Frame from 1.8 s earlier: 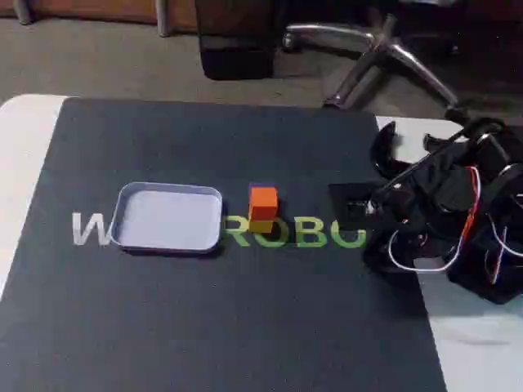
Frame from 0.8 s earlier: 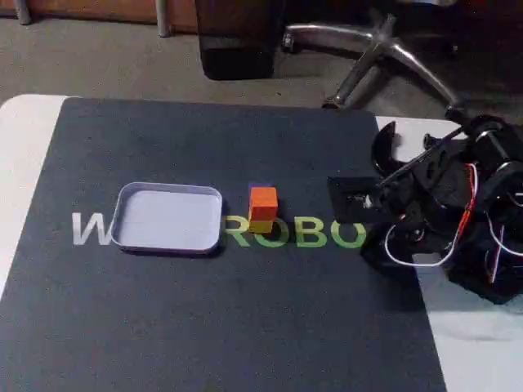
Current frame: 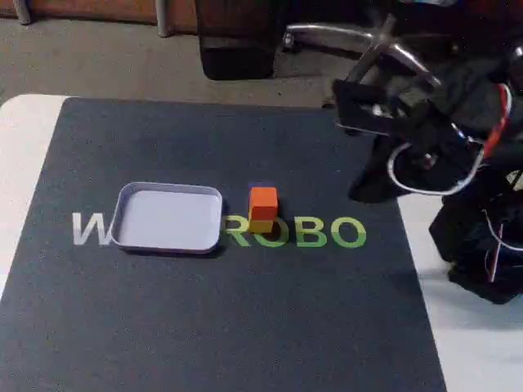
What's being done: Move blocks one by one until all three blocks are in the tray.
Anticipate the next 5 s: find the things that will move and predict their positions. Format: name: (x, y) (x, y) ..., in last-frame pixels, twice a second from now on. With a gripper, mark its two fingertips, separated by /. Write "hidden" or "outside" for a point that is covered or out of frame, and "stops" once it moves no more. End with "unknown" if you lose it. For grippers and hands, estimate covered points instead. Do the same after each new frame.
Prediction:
orange block: (263, 203) (263, 203) (263, 203) (263, 202) (262, 201) (258, 200) (225, 198) (186, 204) (184, 217) (181, 229) (181, 229)
gripper: (351, 199)/(351, 199) (285, 195)/(285, 196) (275, 189)/(268, 207) (270, 187)/(262, 206) (268, 194)/(260, 217) (266, 198)/(258, 220) (234, 201)/(226, 215) (193, 201)/(181, 212) (195, 198)/(166, 225) (269, 179)/(255, 212) (280, 173)/(267, 203)

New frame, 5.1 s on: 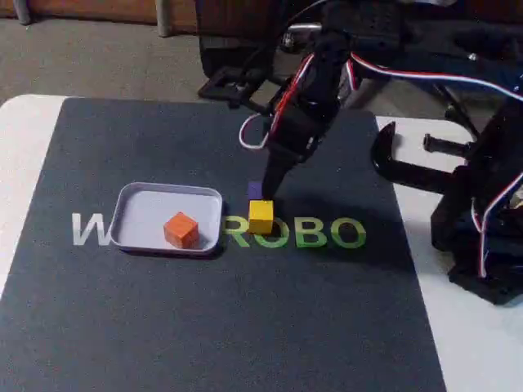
purple block: (260, 196) (260, 196) (260, 196) (260, 196) (260, 196) (261, 196) (266, 197) (268, 201) (231, 190) (196, 189) (187, 198)
yellow block: (261, 216) (261, 216) (261, 216) (261, 216) (261, 216) (261, 216) (259, 269) (255, 348) stops
gripper: (282, 172)/(264, 199) (296, 195)/(268, 217) (260, 201)/(226, 219) (261, 192)/(228, 210) (273, 184)/(242, 202) (269, 184)/(240, 201) (270, 187)/(247, 201) (269, 188)/(254, 197) (223, 169)/(205, 174) (197, 175)/(178, 178) (193, 181)/(175, 184)

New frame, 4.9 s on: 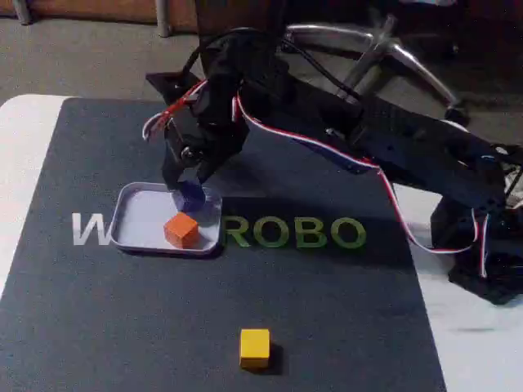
gripper: (192, 181)/(173, 184) (192, 178)/(158, 185) (189, 169)/(153, 178) (204, 145)/(171, 160) (249, 148)/(236, 177) (282, 177)/(285, 208) (317, 221)/(325, 255) (318, 264)/(332, 303) (322, 296)/(339, 339) (310, 301)/(323, 347) (305, 310)/(319, 358)

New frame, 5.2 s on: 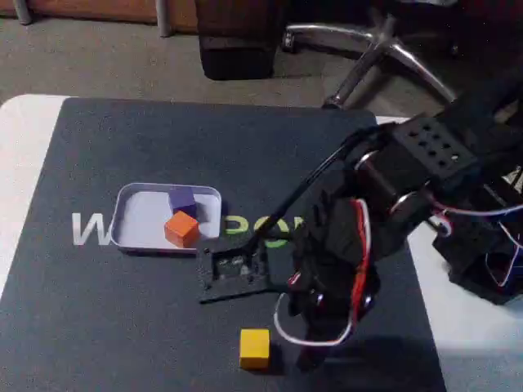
yellow block: (255, 349) (255, 349) (255, 349) (245, 330) (229, 298) (213, 266) (177, 214) (160, 207) (147, 204) (138, 212) (134, 216)
gripper: (291, 316)/(302, 365) (270, 324)/(277, 373) (249, 326)/(251, 375) (247, 322)/(247, 360) (242, 321)/(241, 344) (215, 256)/(205, 273) (171, 198)/(155, 208) (164, 189)/(147, 197) (159, 187)/(139, 195) (165, 190)/(121, 213) (167, 167)/(167, 167)

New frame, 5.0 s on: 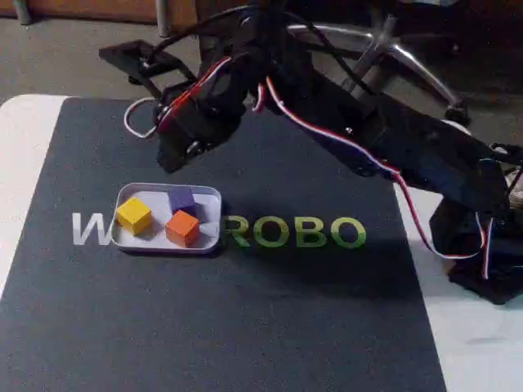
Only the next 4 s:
gripper: (166, 165)/(166, 165) (223, 162)/(223, 162) (330, 178)/(330, 178) (358, 204)/(358, 204) (399, 224)/(399, 224) (400, 245)/(400, 245) (375, 280)/(375, 280) stops

